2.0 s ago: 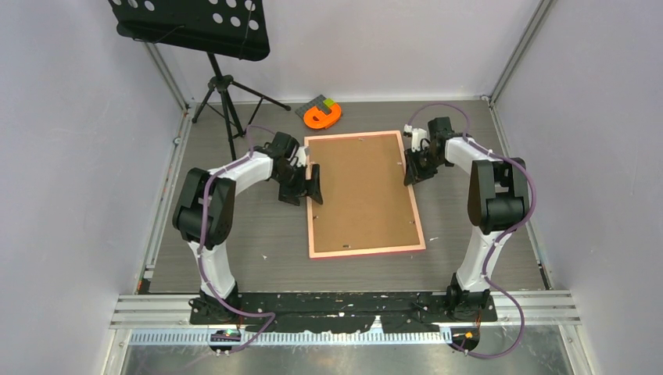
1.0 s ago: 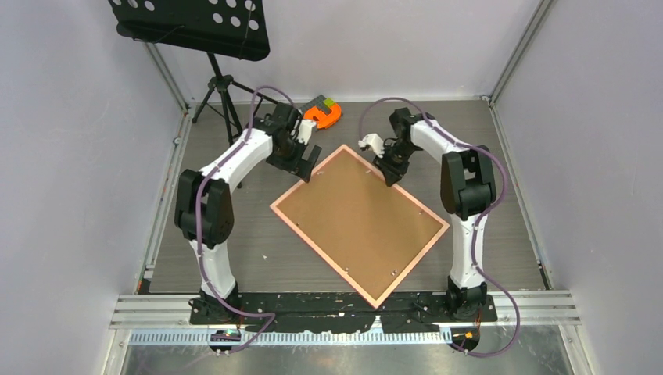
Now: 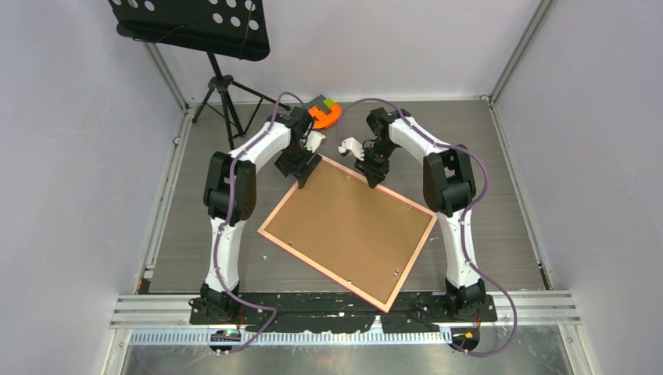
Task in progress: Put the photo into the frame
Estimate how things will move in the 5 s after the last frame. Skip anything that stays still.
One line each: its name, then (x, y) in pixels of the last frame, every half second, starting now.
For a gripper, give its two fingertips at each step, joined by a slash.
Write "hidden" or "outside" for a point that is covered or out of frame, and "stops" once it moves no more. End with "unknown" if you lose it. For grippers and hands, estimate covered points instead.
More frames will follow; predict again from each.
pink picture frame: (350, 226) (350, 226) (350, 226) (350, 226) (350, 226) (349, 223) (349, 217) (350, 209) (354, 209) stops
robot's left gripper: (289, 177)/(303, 186) (290, 180)/(302, 188) (295, 183)/(301, 187) (297, 184)/(301, 187) (297, 185)/(300, 186) (288, 184)/(297, 189) (288, 194)/(289, 195) (287, 195)/(289, 195) (289, 199)/(291, 198) stops
robot's right gripper: (371, 187)/(371, 183) (371, 187)/(371, 183) (371, 187)/(371, 183) (371, 187)/(371, 183) (371, 187)/(371, 183) (371, 185)/(371, 181) (367, 176)/(368, 172) (362, 168)/(368, 157) (385, 162)/(401, 148) (417, 199)/(437, 193) (426, 208)/(436, 207)

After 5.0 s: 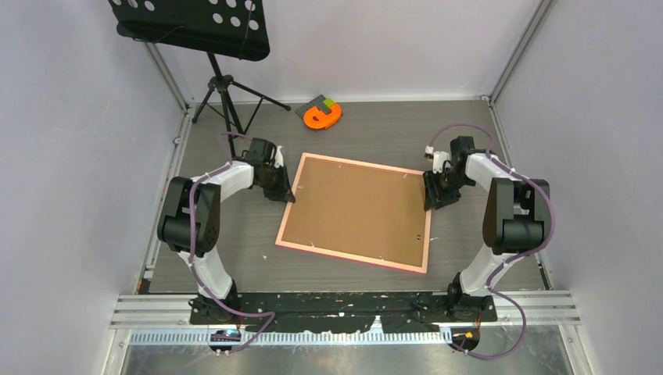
pink picture frame: (358, 209) (358, 202) (357, 198) stops
robot's right gripper: (426, 209)/(435, 207) (426, 201)/(430, 201) (412, 176)/(426, 173) (420, 202)/(438, 195) (420, 213)/(435, 207) (419, 213)/(431, 207) (421, 211)/(431, 207) (424, 208)/(431, 205) (425, 206)/(431, 202) (420, 198)/(430, 193) (418, 202)/(430, 195)

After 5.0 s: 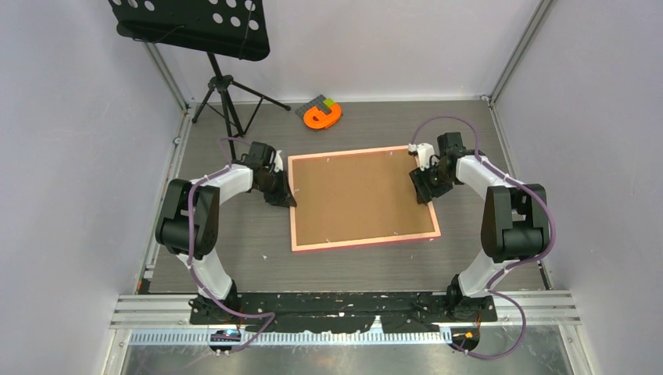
robot's left gripper: (294, 206)/(296, 205) (294, 206)/(296, 205) (294, 206)/(296, 205) (294, 206)/(296, 205) (294, 206)/(296, 205) (294, 206)/(296, 205) (294, 206)/(296, 205) (294, 206)/(296, 205) (294, 206)/(296, 205) (292, 206)/(298, 205) (281, 209)/(305, 206)
robot's right gripper: (418, 202)/(430, 195) (421, 205)/(432, 198) (424, 206)/(432, 201) (426, 205)/(432, 201) (424, 200)/(433, 195) (423, 206)/(432, 200) (426, 205)/(432, 201) (426, 204)/(431, 201) (426, 203)/(432, 200) (422, 200)/(441, 191) (416, 219)/(433, 197)

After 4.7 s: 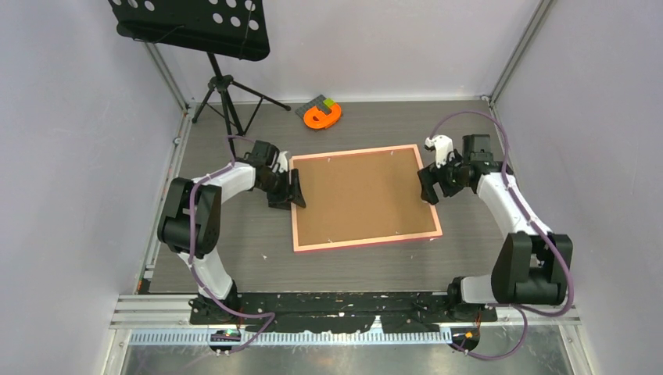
pink picture frame: (358, 196) (358, 196) (358, 196) (358, 196) (358, 196) (358, 196) (358, 195) (356, 193) (355, 191) (354, 187) (354, 182)
robot's left gripper: (290, 208)/(304, 205) (276, 204)/(302, 203) (262, 181)/(289, 189) (258, 180)/(285, 190) (258, 181)/(285, 191) (258, 181)/(284, 191) (257, 181)/(283, 191) (251, 183)/(278, 195) (255, 197)/(276, 222) (285, 198)/(297, 228) (298, 203)/(307, 234)
robot's right gripper: (422, 197)/(444, 183) (409, 235)/(422, 210) (402, 247)/(409, 220) (401, 245)/(405, 223) (395, 245)/(397, 224) (386, 247)/(385, 231) (386, 242)/(386, 236) (382, 241)/(382, 235) (372, 236)/(372, 231) (368, 229)/(368, 225) (368, 222)/(369, 218)

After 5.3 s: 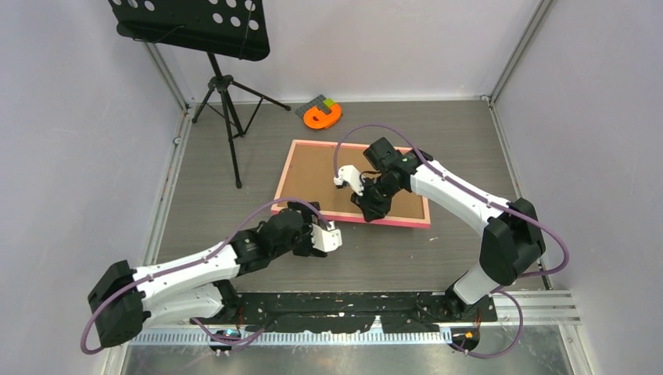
pink picture frame: (353, 180) (353, 180) (353, 180) (353, 179) (347, 175) (341, 170) (337, 170) stops
robot's left gripper: (310, 204)/(315, 234) (316, 204)/(318, 224) (317, 205)/(317, 214) (315, 207)/(315, 210) (314, 198)/(315, 202) (313, 193)/(314, 197) (308, 190)/(309, 194) stops
robot's right gripper: (367, 219)/(368, 214) (367, 218)/(368, 213) (368, 218)/(368, 213) (368, 219)/(372, 206) (373, 205)/(382, 178) (386, 208)/(396, 177) (386, 208)/(393, 175) (385, 202)/(392, 169) (378, 198)/(384, 164) (376, 199)/(381, 170) (369, 194)/(373, 173)

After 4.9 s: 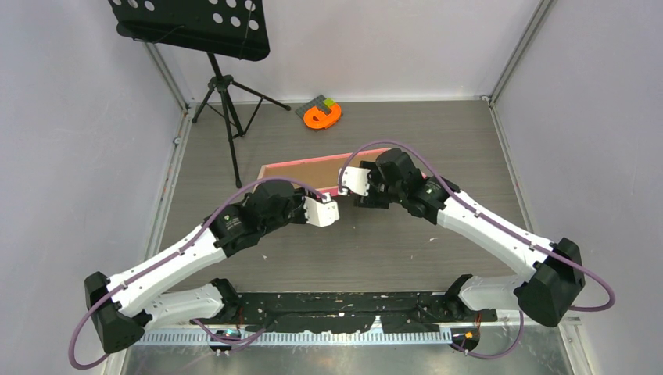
pink picture frame: (335, 173) (335, 173) (335, 173) (335, 173) (334, 173) (334, 172) (334, 169) (337, 165) (351, 159) (363, 155) (374, 151)
robot's left gripper: (304, 192)/(305, 197) (303, 192)/(303, 197) (302, 190)/(303, 194) (302, 190)/(303, 195) (302, 190)/(303, 194) (300, 183)/(303, 199) (283, 155)/(298, 189) (271, 151)/(290, 184) (270, 151)/(289, 183) (271, 154)/(291, 186) (276, 161)/(295, 193)
robot's right gripper: (370, 194)/(373, 172) (369, 189)/(371, 177) (370, 189)/(371, 177) (365, 193)/(368, 171) (365, 189)/(365, 179) (366, 187)/(367, 177) (368, 180)/(369, 171) (362, 168)/(364, 160) (368, 154)/(373, 148) (381, 146)/(387, 141) (389, 139)/(395, 135)

